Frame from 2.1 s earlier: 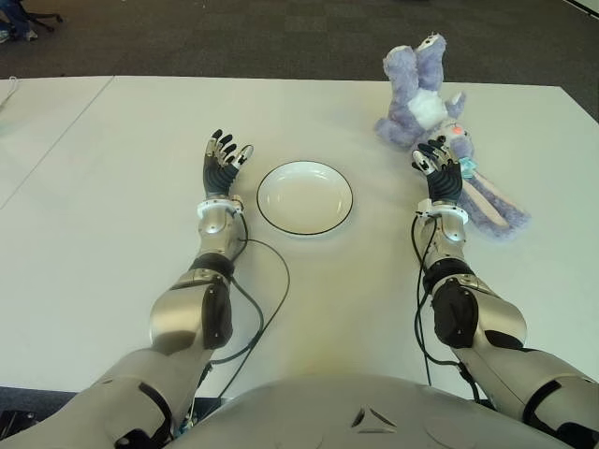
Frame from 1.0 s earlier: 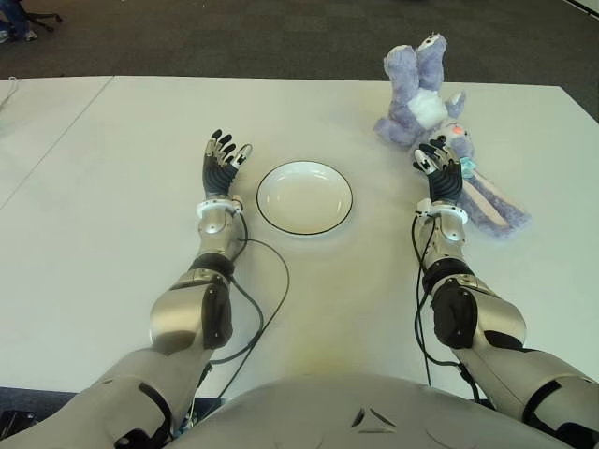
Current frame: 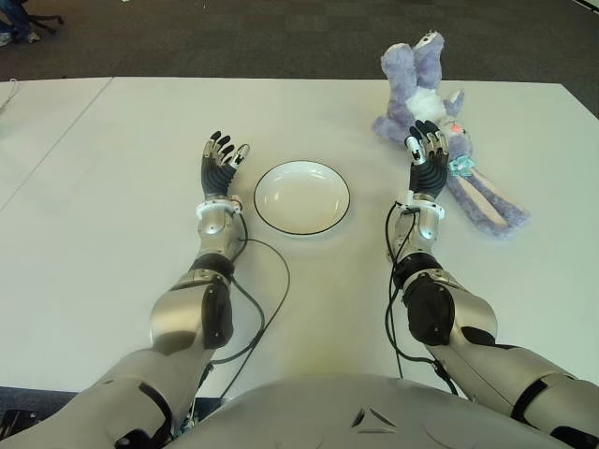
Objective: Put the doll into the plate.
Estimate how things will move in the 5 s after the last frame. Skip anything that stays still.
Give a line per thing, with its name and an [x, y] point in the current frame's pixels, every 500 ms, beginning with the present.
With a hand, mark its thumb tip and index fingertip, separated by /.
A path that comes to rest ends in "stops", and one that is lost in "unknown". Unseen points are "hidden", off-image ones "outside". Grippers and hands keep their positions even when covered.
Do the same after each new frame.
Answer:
right robot hand: [409, 138]/[418, 121] [406, 136]/[415, 120] [406, 129]/[415, 113] [421, 98]/[430, 81] [426, 75]/[451, 50] [425, 77]/[463, 42] [430, 97]/[472, 52] [438, 129]/[473, 85] [446, 145]/[475, 102] [440, 153]/[469, 113] [431, 159]/[461, 123]

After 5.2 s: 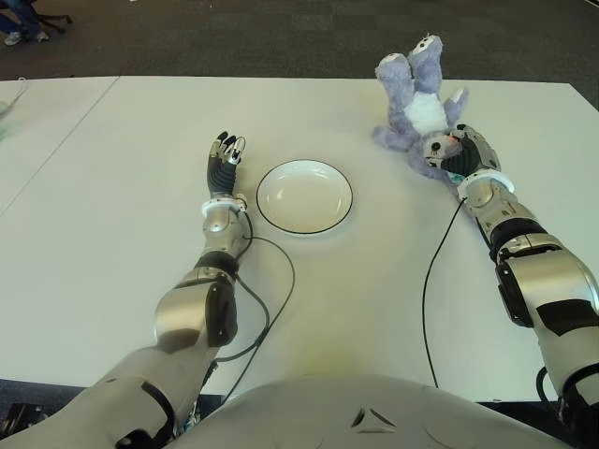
purple plush rabbit doll: [437, 137] [432, 138] [428, 139] [425, 139] [419, 139] [406, 141] [399, 142] [403, 142] [407, 142] [412, 140] [419, 102]
right robot hand: [428, 162]/[458, 126] [420, 165]/[448, 129] [414, 169]/[440, 132] [412, 169]/[436, 134] [408, 166]/[430, 136] [402, 168]/[418, 135] [401, 166]/[412, 133] [407, 162]/[416, 133] [413, 165]/[420, 134] [419, 164]/[426, 132] [437, 128]/[445, 89]

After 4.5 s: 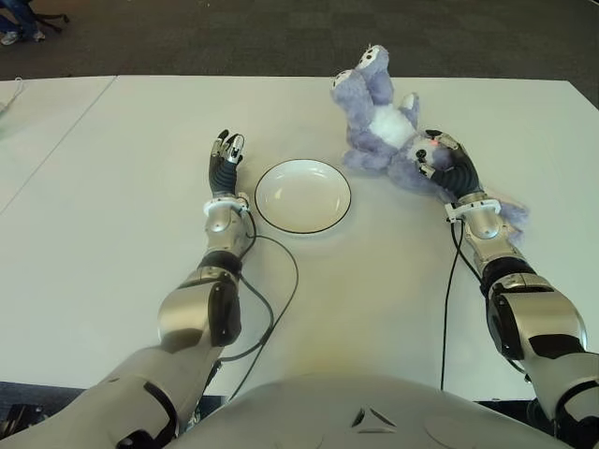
purple plush rabbit doll: [412, 140] [419, 102] [422, 86] [421, 84] [383, 108] [325, 142] [298, 159] [295, 165] [294, 169] [294, 173] [295, 174]
right robot hand: [419, 164]/[426, 132] [437, 128]/[445, 89] [443, 113]/[451, 70] [442, 111]/[450, 68] [408, 134]/[408, 93] [355, 164]/[349, 127] [328, 181]/[321, 147] [321, 190]/[315, 155] [317, 197]/[311, 161] [318, 211]/[307, 164] [323, 219]/[303, 160]

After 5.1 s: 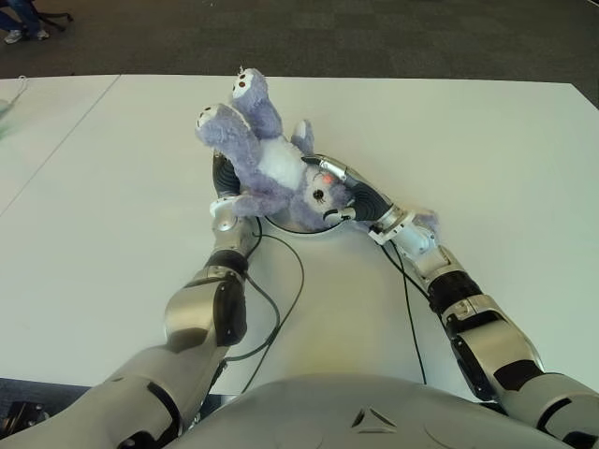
right robot hand: [324, 217]/[302, 158] [371, 167]/[346, 91] [409, 131]/[382, 54] [481, 92]/[451, 18] [492, 82]/[490, 40] [490, 103]/[507, 90] [449, 152]/[478, 132] [414, 181]/[445, 146] [400, 187]/[431, 146] [412, 163]/[439, 144] [431, 154]/[443, 143]

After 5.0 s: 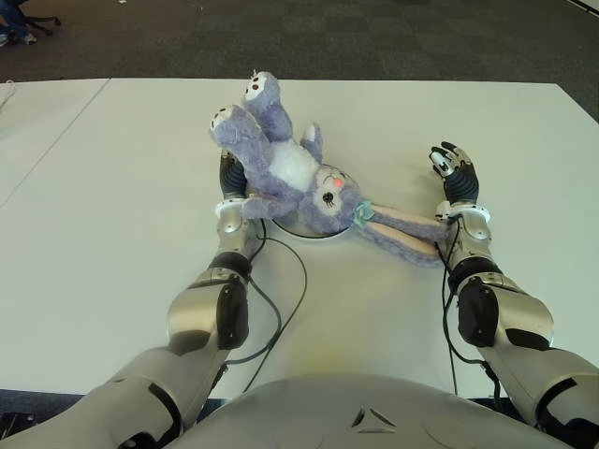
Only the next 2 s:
right robot hand: [431, 154]/[443, 143] [450, 148]/[448, 139] stops

